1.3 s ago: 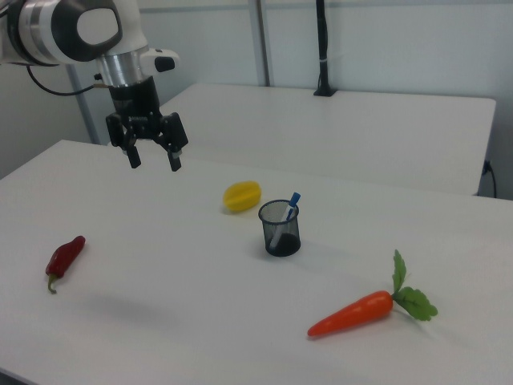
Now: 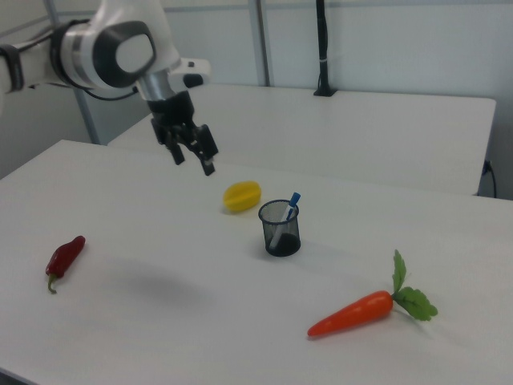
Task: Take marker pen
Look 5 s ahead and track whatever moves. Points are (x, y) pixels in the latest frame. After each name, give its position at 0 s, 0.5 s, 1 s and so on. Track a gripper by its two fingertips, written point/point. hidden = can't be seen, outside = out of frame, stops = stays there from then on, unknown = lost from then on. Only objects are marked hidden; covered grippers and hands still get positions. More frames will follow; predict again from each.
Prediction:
blue and white marker pen: (285, 221) (285, 221) (284, 221) (284, 221) (284, 221) (285, 222) (264, 216) (234, 206) (203, 197) (172, 220) (149, 249)
gripper: (210, 172)/(182, 163) (267, 190)/(241, 177) (294, 198)/(269, 185) (305, 204)/(285, 193) (302, 201)/(293, 196) (300, 199)/(295, 197) (302, 176)/(296, 173) (295, 136)/(290, 134) (229, 158)/(224, 157) (172, 200)/(167, 199) (167, 230)/(161, 229)

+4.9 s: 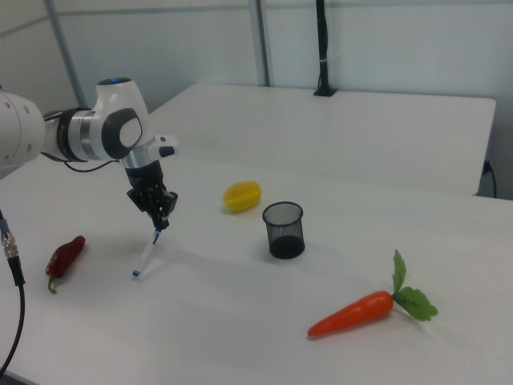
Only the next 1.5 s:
gripper: (166, 228)/(161, 227) (172, 228)/(155, 224) (168, 203)/(140, 199) (145, 168)/(114, 167)

